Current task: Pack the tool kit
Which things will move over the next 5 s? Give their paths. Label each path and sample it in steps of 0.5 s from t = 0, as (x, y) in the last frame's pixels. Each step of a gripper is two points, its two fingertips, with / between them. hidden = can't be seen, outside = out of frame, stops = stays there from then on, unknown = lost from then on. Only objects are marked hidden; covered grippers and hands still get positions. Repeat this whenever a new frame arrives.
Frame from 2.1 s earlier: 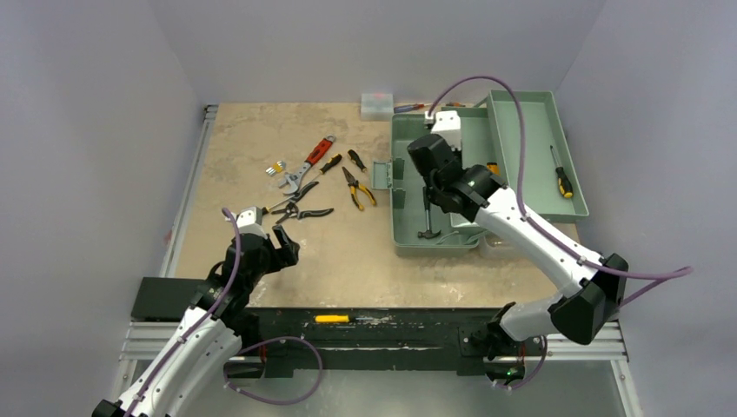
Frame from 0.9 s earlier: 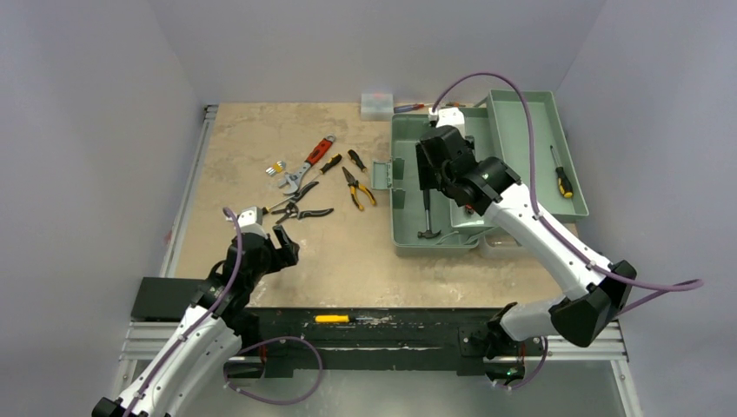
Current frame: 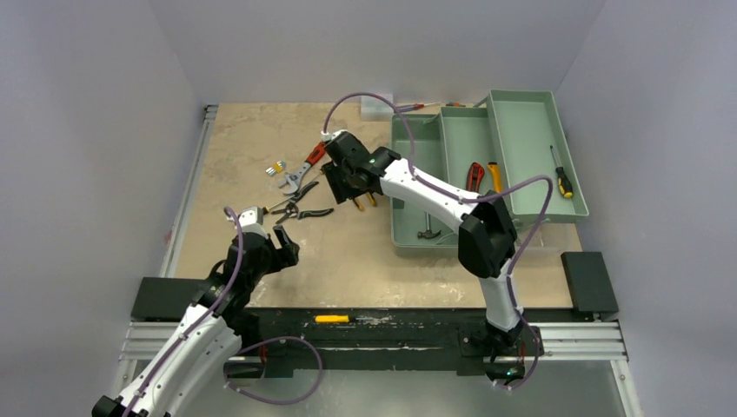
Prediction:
yellow-handled pliers: (359, 189) (359, 189) (359, 189) (359, 189) (343, 192) (345, 173) (391, 147) (420, 158) (412, 189) (425, 213) (425, 213)
robot's left gripper: (273, 253)/(297, 247) (273, 253)/(297, 247) (273, 253)/(297, 247) (273, 253)/(297, 247) (273, 254)/(297, 248) (273, 254)/(297, 248) (274, 254)/(297, 248) (274, 254)/(297, 248) (274, 254)/(297, 248) (267, 254)/(293, 246) (253, 237)/(274, 210)
robot's right gripper: (340, 195)/(354, 189) (345, 207)/(357, 203) (353, 201)/(357, 200) (349, 207)/(358, 205) (355, 214)/(355, 213) (335, 200)/(336, 200) (410, 165)/(410, 165) (406, 182)/(406, 182) (406, 189)/(408, 189) (402, 189)/(418, 190) (389, 188)/(405, 185)

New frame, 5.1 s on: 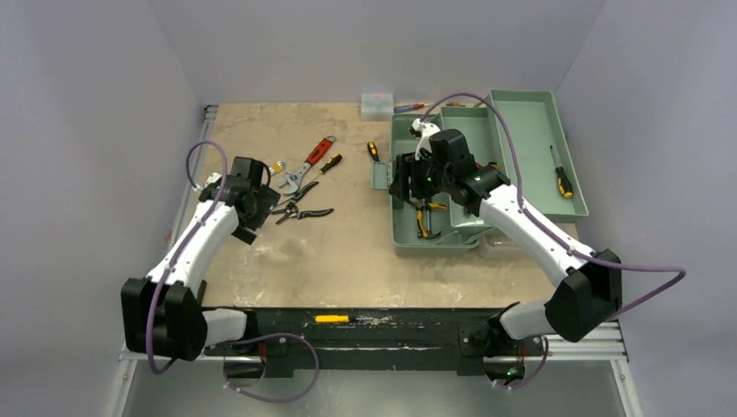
long black-yellow screwdriver: (267, 211) (267, 211) (266, 211) (265, 213) (264, 215) (284, 218) (314, 224) (344, 230) (368, 220) (390, 205) (408, 193)
black-handled cutters: (301, 205) (301, 205) (301, 205) (309, 225) (317, 246) stops
robot's left gripper: (256, 235)/(273, 207) (253, 241)/(257, 214) (244, 240)/(245, 214) (250, 230)/(250, 217) (244, 228)/(244, 221) (231, 214)/(234, 206) (310, 207)/(314, 203) (340, 209)/(343, 208) (321, 206)/(341, 202) (298, 231)/(323, 221) (293, 259)/(319, 250)
robot's right gripper: (390, 190)/(406, 186) (393, 198)/(406, 193) (389, 203)/(401, 198) (389, 204)/(401, 199) (390, 206)/(401, 201) (383, 214)/(396, 208) (341, 234)/(356, 218) (338, 227)/(344, 222) (357, 215)/(360, 214) (416, 175)/(420, 174) (416, 182)/(430, 180)

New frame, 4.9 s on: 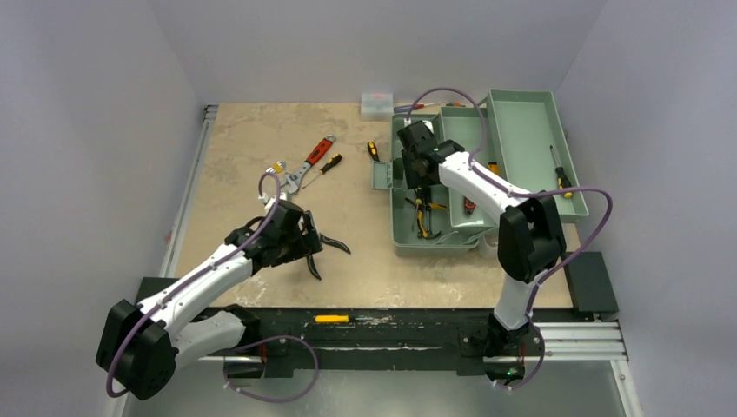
black-handled cutters: (318, 248) (318, 248) (320, 247) (324, 248) (325, 251) (325, 254) (323, 255) (325, 246) (332, 228) (363, 188) (412, 181)
robot's left gripper: (293, 256)/(320, 247) (292, 266)/(317, 259) (310, 262)/(317, 260) (316, 260)/(317, 260) (317, 265)/(318, 265) (318, 266)/(319, 266) (313, 269)/(314, 269) (304, 253)/(325, 247) (296, 252)/(317, 245) stops
robot's right gripper: (416, 183)/(429, 181) (395, 173)/(414, 168) (368, 196)/(383, 187) (364, 223)/(378, 214) (345, 245)/(359, 238) (337, 252)/(350, 247) (338, 255)/(338, 255) (337, 239)/(337, 239) (349, 215)/(350, 215) (377, 185)/(378, 185) (425, 164)/(425, 164)

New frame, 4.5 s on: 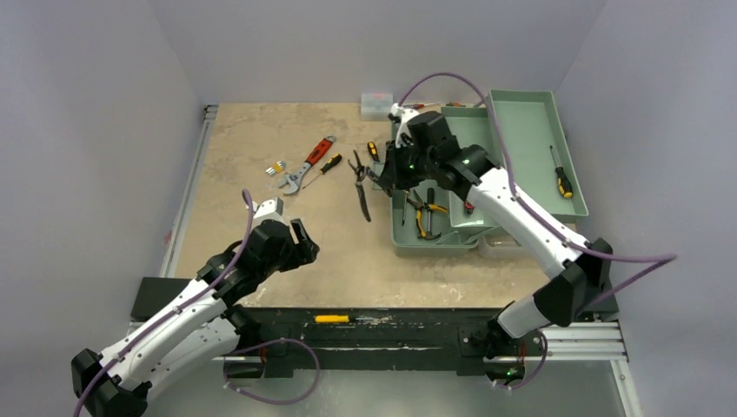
black-handled cutters: (366, 184) (415, 180) (439, 180) (422, 190) (420, 189) (420, 189) (420, 189) (420, 189) (420, 189) (420, 189) hidden
thin black-yellow screwdriver: (324, 170) (324, 170) (324, 170) (324, 170) (324, 170) (324, 170) (324, 170) (323, 177) (323, 183) (330, 204) (344, 223)
robot's left gripper: (297, 253)/(317, 247) (298, 254)/(317, 248) (300, 254)/(320, 249) (300, 255)/(320, 249) (301, 219)/(323, 217) (300, 187)/(321, 186) (318, 164)/(336, 164) (325, 167)/(338, 166) (325, 177)/(328, 176) (325, 206)/(329, 206) (346, 224)/(349, 224)
robot's right gripper: (380, 181)/(381, 181) (427, 165)/(427, 165) (441, 172)/(442, 172) (412, 173)/(432, 169) (399, 188)/(418, 183) (402, 187)/(421, 181) (400, 188)/(419, 182) (397, 191)/(417, 184) (397, 194)/(417, 188) (392, 206)/(416, 198) (372, 209)/(392, 205)

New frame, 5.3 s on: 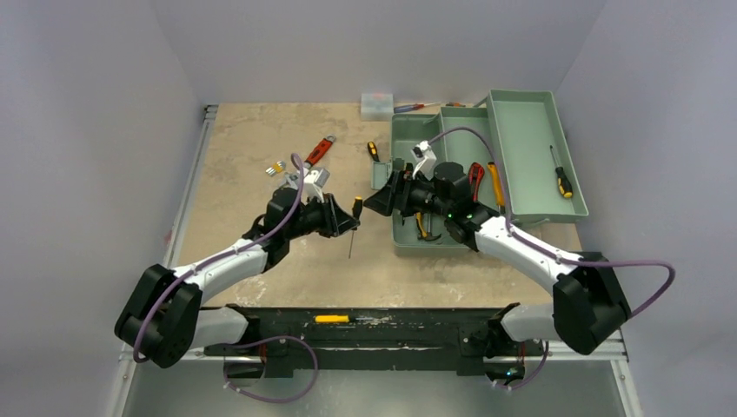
thin black-yellow screwdriver: (355, 227) (359, 227) (362, 228) (361, 231) (412, 158) (464, 158) hidden hidden hidden hidden (550, 175)
robot's left gripper: (356, 221)/(358, 221) (361, 217)/(363, 218) (364, 220)/(366, 221) (361, 220)/(367, 224) (356, 217)/(367, 225) (359, 221)/(369, 228) (361, 222)/(370, 228) (361, 221)/(370, 227) (360, 220)/(371, 226) (351, 218)/(366, 223) (310, 204)/(331, 203)
robot's right gripper: (364, 204)/(380, 202) (355, 214)/(362, 213) (360, 198)/(370, 196) (356, 209)/(359, 208) (401, 152)/(407, 151) (473, 125)/(481, 126) (515, 106)/(522, 107) (529, 127)/(536, 127) (507, 126)/(534, 125) (428, 158)/(454, 154) (387, 208)/(408, 203)

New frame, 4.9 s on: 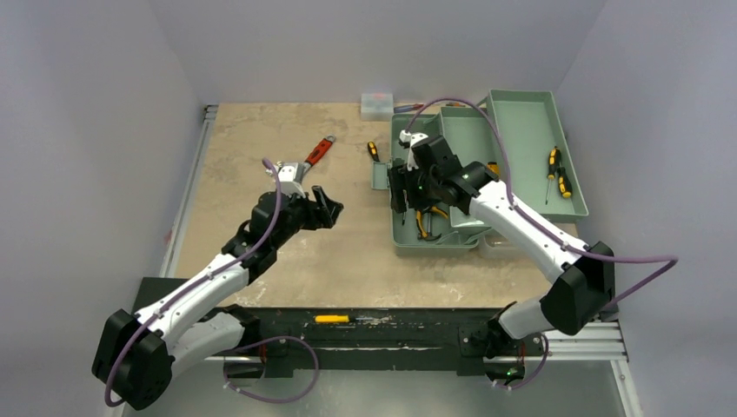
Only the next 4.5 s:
yellow-handled pliers: (426, 214) (426, 214) (397, 213) (370, 213) (370, 213) (382, 212) (382, 212) (370, 213) (355, 214) (349, 214)
short black-yellow screwdriver: (374, 153) (374, 153) hidden (332, 150) hidden (336, 153) (336, 153) hidden hidden hidden
long black-yellow screwdriver: (405, 195) (405, 195) (379, 193) (353, 192) (352, 192) (362, 193) (363, 194) (355, 192) (344, 193) (339, 194)
black-handled cutters: hidden hidden hidden hidden (367, 191) (376, 189) (377, 189) (368, 189) (355, 191) (349, 192)
thin black-yellow screwdriver: (550, 175) (550, 175) (518, 171) (483, 170) (483, 170) hidden hidden (483, 180) (477, 181) (472, 182)
green cantilever toolbox: (484, 173) (484, 173) (452, 171) (422, 171) (421, 172) (429, 171) (430, 170) (420, 172) (409, 175) (403, 176)
black claw hammer: (428, 214) (428, 214) (402, 213) (376, 214) (375, 214) (387, 214) (387, 214) (377, 214) (365, 216) (360, 217)
red utility knife: hidden (473, 188) (443, 185) (413, 184) (412, 184) (424, 183) (425, 183) (414, 185) (401, 189) (395, 190)
yellow utility knife: (497, 187) (497, 187) (466, 183) (437, 183) hidden (448, 180) (448, 180) (438, 184) (425, 188) (418, 190)
thick black-yellow screwdriver: (562, 173) (562, 173) (529, 169) (494, 168) (493, 168) hidden hidden hidden (483, 180) (482, 180)
robot's left gripper: (320, 204)/(340, 204) (296, 209)/(318, 204) (283, 212)/(305, 205) (274, 218)/(295, 209) (306, 214)/(328, 212) (325, 209)/(343, 208) (328, 210)/(349, 212) (334, 210)/(339, 210) (313, 209)/(313, 209) (311, 210)/(311, 210)
robot's right gripper: (392, 204)/(414, 198) (379, 218)/(391, 215) (371, 216)/(372, 216) (319, 219)/(332, 215) (328, 177)/(348, 171) (411, 161)/(434, 159) (442, 160)/(467, 158) (472, 161)/(499, 163) (527, 150)/(550, 158) (523, 170)/(539, 181)

